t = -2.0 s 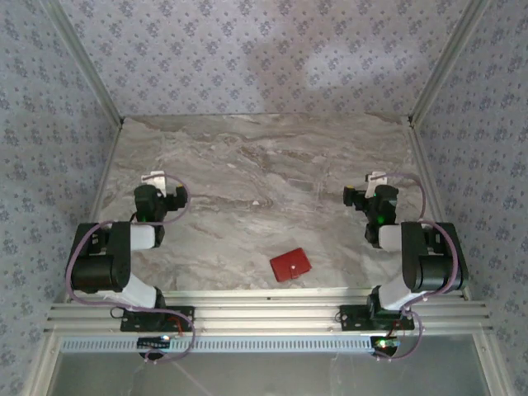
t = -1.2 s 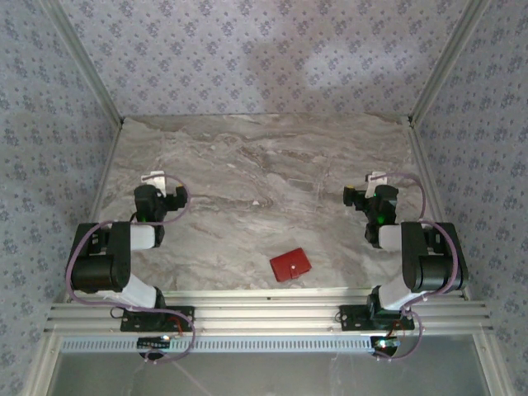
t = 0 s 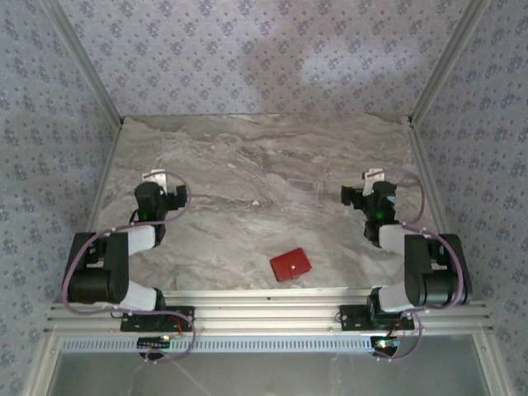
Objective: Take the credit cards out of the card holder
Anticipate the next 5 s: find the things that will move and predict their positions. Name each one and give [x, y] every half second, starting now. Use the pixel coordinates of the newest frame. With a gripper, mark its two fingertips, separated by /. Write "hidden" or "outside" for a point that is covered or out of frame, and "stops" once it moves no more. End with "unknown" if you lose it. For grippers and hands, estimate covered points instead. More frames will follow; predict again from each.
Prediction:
clear acrylic card stand: [304, 188] [304, 188] [304, 188] [304, 188] [294, 188] [280, 188] [264, 191] stops
robot's left gripper: [150, 188]/[178, 186] [160, 177]/[188, 170] [190, 202]/[218, 196] [191, 205]/[218, 199] [188, 205]/[216, 199] [187, 206]/[215, 200] [185, 209]/[213, 203] stops
robot's right gripper: [348, 186]/[377, 186] [332, 181]/[351, 182] [320, 191]/[329, 193] [317, 188]/[323, 189] [317, 187]/[318, 187] [291, 177]/[291, 177] [278, 182]/[280, 182] [278, 179]/[285, 179] [279, 218]/[297, 225] [292, 240]/[306, 263] [294, 244]/[307, 270]

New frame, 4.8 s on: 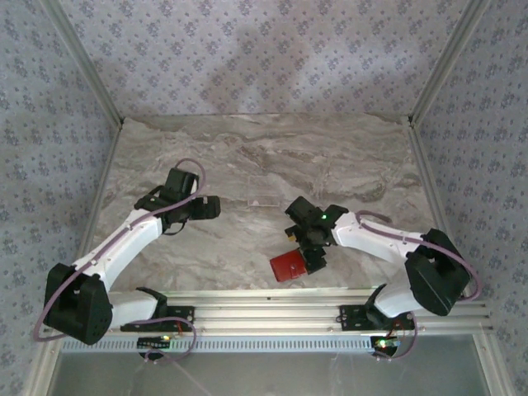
red card holder: [290, 265] [290, 265] [290, 265] [290, 265] [286, 259] [271, 248] [255, 240] stops
robot's left gripper: [185, 208]/[214, 206] [185, 207]/[214, 206] [185, 207]/[214, 206] [185, 207]/[214, 206] [185, 207]/[214, 206] [187, 208]/[215, 206] [180, 209]/[209, 205] [190, 214]/[214, 208] [225, 218]/[234, 214] [240, 224]/[240, 224] [242, 226]/[243, 226]
robot's right gripper: [293, 242]/[306, 267] [292, 245]/[305, 271] [290, 247]/[303, 272] [292, 250]/[304, 275] [294, 251]/[305, 271] [270, 231]/[288, 242] [246, 231]/[267, 230] [246, 228]/[269, 223] [259, 247]/[266, 231] [261, 243]/[260, 231] [259, 243]/[257, 232]

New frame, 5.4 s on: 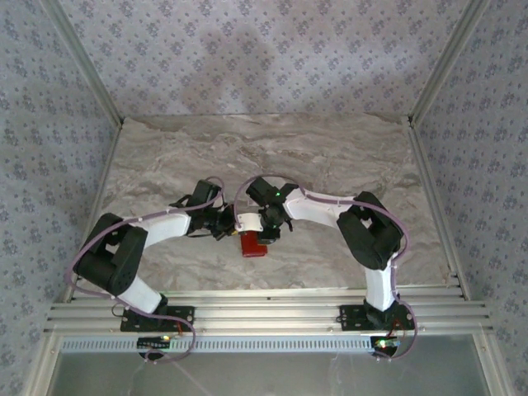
robot's left gripper: [245, 227]/[245, 227] [247, 229]/[247, 229] [244, 229]/[245, 229] [244, 230]/[244, 229] [243, 230]/[244, 230] [243, 230]/[243, 230] [243, 230]/[243, 230] [241, 229]/[242, 229] [232, 216]/[237, 214] [221, 212]/[231, 206] [219, 215]/[230, 209]
robot's right gripper: [260, 241]/[259, 234] [260, 240]/[260, 236] [260, 234]/[261, 232] [257, 243]/[258, 233] [257, 241]/[257, 230] [257, 237]/[257, 235] [258, 236]/[258, 236] [256, 238]/[262, 231] [248, 222]/[259, 218] [253, 235]/[268, 231] [257, 237]/[267, 235]

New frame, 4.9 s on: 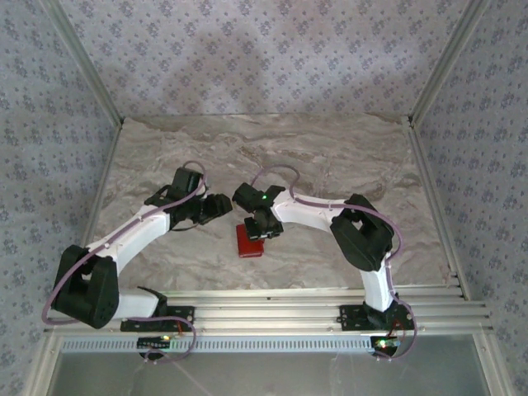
robot's left gripper: [219, 214]/[230, 208] [227, 225]/[240, 220] [234, 231]/[249, 224] [232, 235]/[248, 228] [231, 238]/[247, 231] [235, 233]/[250, 225] [234, 236]/[239, 233] [233, 237]/[233, 237] [219, 234]/[225, 233] [239, 239]/[243, 238] [239, 241]/[243, 241]
robot's right gripper: [255, 237]/[267, 234] [266, 236]/[267, 236] [262, 232]/[262, 232] [255, 232]/[255, 232] [255, 228]/[255, 228] [256, 227]/[256, 227] [264, 229]/[264, 229] [259, 226]/[259, 226] [259, 224]/[259, 224] [281, 232]/[282, 232] [289, 237]/[300, 238]

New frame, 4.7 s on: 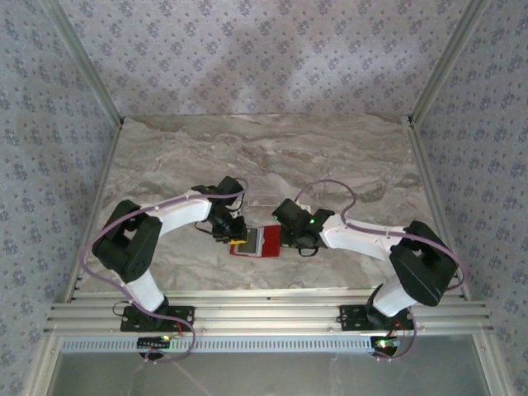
robot's right gripper: [290, 238]/[292, 238] [290, 230]/[302, 231] [256, 230]/[263, 231] [270, 243]/[272, 243] [270, 238]/[272, 239] [258, 234]/[263, 235] [257, 238]/[262, 238] [259, 238]/[261, 238] [265, 237]/[266, 237] [261, 233]/[267, 235] [260, 236]/[268, 237]

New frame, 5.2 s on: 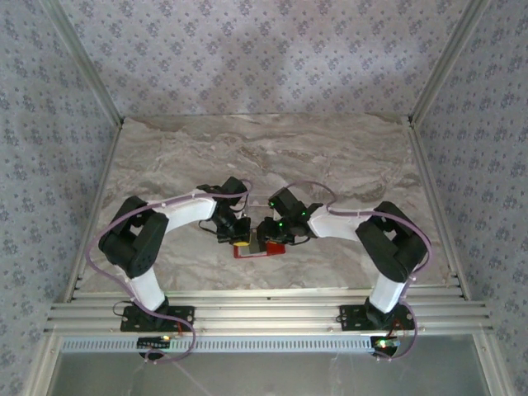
black credit card: [257, 240] [257, 240] [257, 239] [261, 232] [265, 224] [262, 200] [261, 187] [264, 193] stops
robot's left gripper: [245, 244]/[246, 244] [245, 244]/[246, 244] [245, 244]/[246, 244] [244, 244]/[247, 243] [235, 236]/[240, 235] [225, 238]/[230, 236] [222, 238]/[227, 236] [218, 235]/[223, 234] stops
robot's right gripper: [259, 237]/[266, 239] [259, 238]/[262, 239] [262, 238]/[263, 238] [272, 235]/[272, 235] [268, 222]/[268, 222] [265, 198]/[265, 198] [262, 185]/[262, 185] [265, 189]/[265, 189] [267, 198]/[267, 197] [266, 190]/[267, 185] [260, 179]/[262, 174]

